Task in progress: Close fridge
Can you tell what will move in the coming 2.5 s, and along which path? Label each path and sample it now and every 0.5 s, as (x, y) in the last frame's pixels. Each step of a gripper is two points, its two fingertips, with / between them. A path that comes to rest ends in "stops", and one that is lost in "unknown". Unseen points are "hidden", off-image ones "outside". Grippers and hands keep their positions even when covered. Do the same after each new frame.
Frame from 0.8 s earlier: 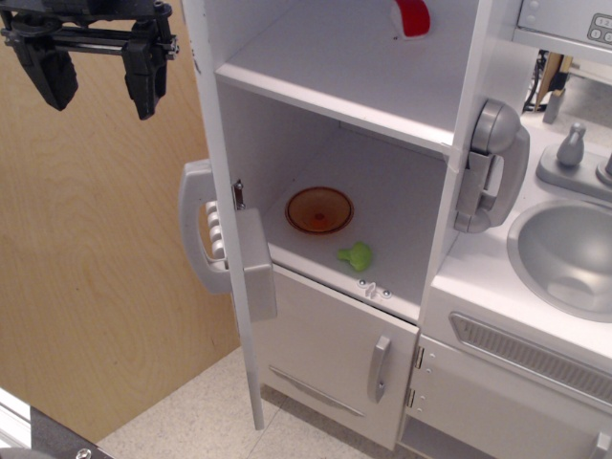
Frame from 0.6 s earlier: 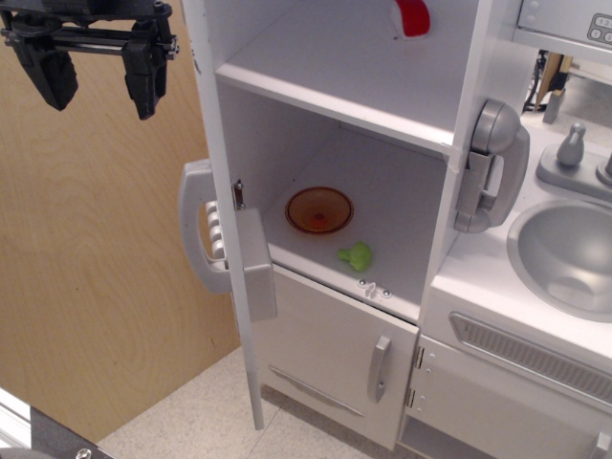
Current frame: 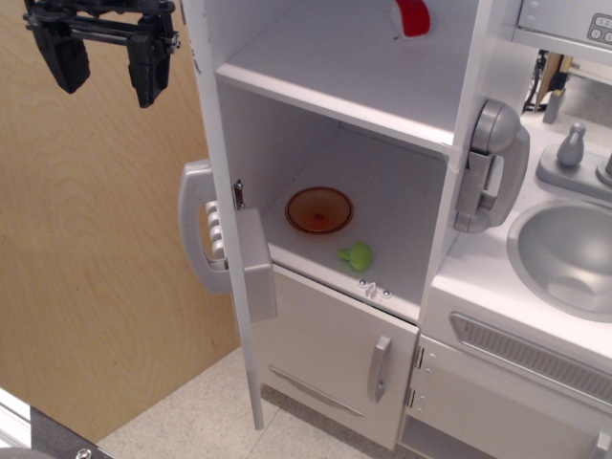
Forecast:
white fridge door: (226, 206) (252, 188) (298, 171) (324, 157) (331, 149) (331, 149)
black robot gripper: (71, 93)/(145, 107) (110, 70)/(180, 86) (175, 67)/(246, 79) (218, 60)/(290, 68) (236, 59)/(307, 65) (215, 87)/(287, 97)

